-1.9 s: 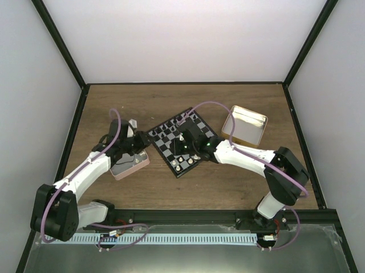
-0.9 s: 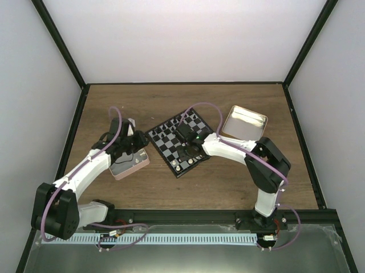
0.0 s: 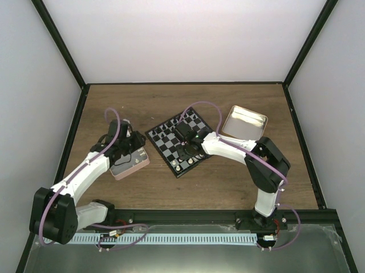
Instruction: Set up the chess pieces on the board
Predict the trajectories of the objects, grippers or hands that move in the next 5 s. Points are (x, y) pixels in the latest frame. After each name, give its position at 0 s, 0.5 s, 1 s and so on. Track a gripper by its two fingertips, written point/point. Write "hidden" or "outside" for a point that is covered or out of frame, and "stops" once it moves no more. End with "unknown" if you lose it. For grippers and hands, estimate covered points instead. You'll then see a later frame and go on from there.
white chess pawn: (141, 154) (141, 154) (141, 154) (141, 154) hidden hidden hidden hidden (172, 135) (180, 135) (180, 135)
left gripper: (146, 138)/(143, 144) (144, 139)/(141, 146) (144, 139)/(141, 146) (141, 142)/(138, 148) (141, 150)/(136, 155) (141, 154)/(136, 159) (141, 154)/(138, 157) (140, 149)/(138, 151) (160, 139)/(159, 142) (178, 134)/(178, 137) (179, 134)/(179, 138)
right gripper: (183, 155)/(186, 158) (183, 155)/(186, 158) (183, 155)/(186, 158) (180, 152)/(183, 155) (180, 150)/(183, 153) (180, 149)/(183, 153) (180, 150)/(183, 154) (179, 149)/(182, 153) (179, 137)/(181, 144) (179, 131)/(179, 139) (180, 134)/(180, 140)

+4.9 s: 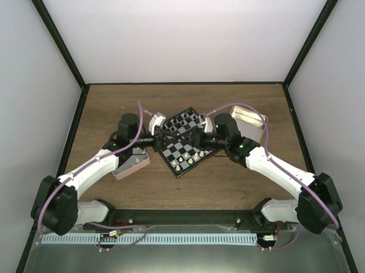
left gripper: (179, 134)/(179, 138) (179, 134)/(179, 139) (179, 134)/(178, 139) (179, 134)/(179, 137) (179, 132)/(179, 135) (179, 131)/(179, 134) (172, 141)/(171, 144) (170, 153)/(167, 155) (173, 156)/(170, 158) (175, 154)/(173, 155) (185, 148)/(182, 149)
right gripper: (180, 134)/(180, 140) (179, 133)/(179, 139) (175, 132)/(176, 138) (177, 130)/(178, 135) (176, 126)/(177, 130) (186, 122)/(188, 131) (200, 124)/(202, 135) (206, 127)/(208, 138) (206, 129)/(208, 140) (209, 130)/(210, 142) (216, 130)/(215, 142)

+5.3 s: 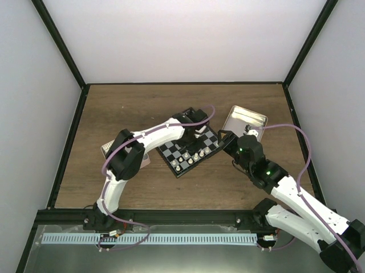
left gripper: (193, 150)/(191, 151) (193, 150)/(191, 152) (194, 151)/(190, 153) (167, 138)/(163, 141) (147, 145)/(141, 147) (143, 149)/(138, 151) (142, 152)/(138, 154) (146, 155)/(141, 158) (147, 155)/(142, 158) (147, 154)/(144, 157) (151, 148)/(149, 150)
right gripper: (220, 131)/(218, 144) (220, 132)/(218, 144) (220, 132)/(218, 144) (219, 133)/(218, 144) (215, 134)/(213, 146) (214, 134)/(212, 146) (213, 134)/(211, 146) (213, 134)/(211, 146) (213, 134)/(211, 146) (212, 134)/(211, 146) (209, 135)/(208, 147)

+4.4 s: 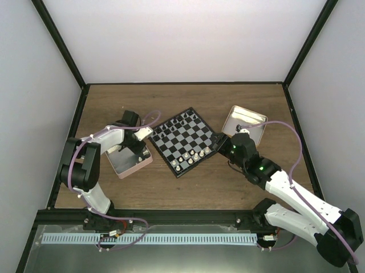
left gripper: (146, 155)/(143, 158) (150, 148)/(148, 151) (157, 146)/(155, 147) (170, 155)/(168, 156) (173, 151)/(171, 153) (174, 152)/(172, 154) (174, 155)/(171, 156) (174, 153)/(172, 155) (178, 148)/(176, 150) (190, 145)/(188, 147) (198, 147)/(196, 149)
right gripper: (213, 134)/(211, 146) (210, 135)/(208, 147) (208, 136)/(207, 147) (211, 136)/(210, 148) (212, 137)/(210, 148) (213, 137)/(211, 149) (214, 138)/(212, 149) (214, 138)/(212, 149) (215, 137)/(213, 149) (219, 137)/(217, 148) (221, 137)/(219, 148)

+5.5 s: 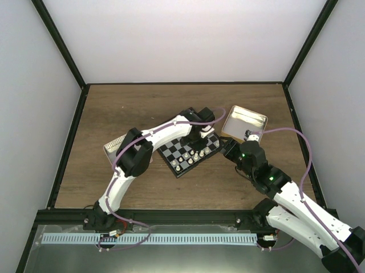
white chess piece: hidden hidden hidden hidden hidden hidden hidden (155, 142) (163, 140) (173, 137) (174, 136)
left gripper: (198, 148)/(196, 151) (197, 139)/(193, 141) (151, 143)/(146, 144) (139, 144)/(134, 145) (140, 142)/(135, 143) (139, 142)/(136, 143) (145, 141)/(143, 143) (152, 140)/(151, 143) (162, 138)/(162, 141) (172, 135)/(172, 138) (173, 134)/(172, 138)
right gripper: (221, 137)/(219, 148) (220, 138)/(218, 149) (218, 139)/(217, 150) (217, 139)/(216, 150) (217, 139)/(216, 150) (217, 139)/(216, 150) (206, 140)/(207, 151) (191, 142)/(195, 152) (180, 141)/(185, 151) (172, 139)/(176, 148) (173, 138)/(176, 144)

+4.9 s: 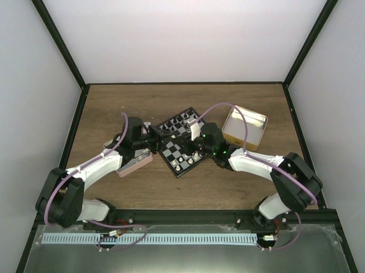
white chess piece: (173, 136) (175, 134) (194, 139) hidden hidden hidden hidden hidden (212, 147) stops
left gripper: (172, 135)/(172, 138) (175, 131)/(173, 138) (162, 121)/(159, 133) (160, 125)/(159, 137) (160, 126)/(160, 138) (161, 127)/(160, 139) (161, 128)/(160, 140) (161, 129)/(160, 140) (153, 138)/(152, 147) (143, 150)/(142, 157) (144, 151)/(141, 158)
right gripper: (172, 138)/(176, 144) (174, 135)/(176, 138) (195, 139)/(196, 142) (206, 144)/(209, 146) (209, 145)/(212, 147) (210, 146)/(213, 147) (210, 146)/(213, 147) (209, 145)/(214, 146) (208, 141)/(212, 142) (206, 135)/(211, 138) (205, 135)/(208, 140)

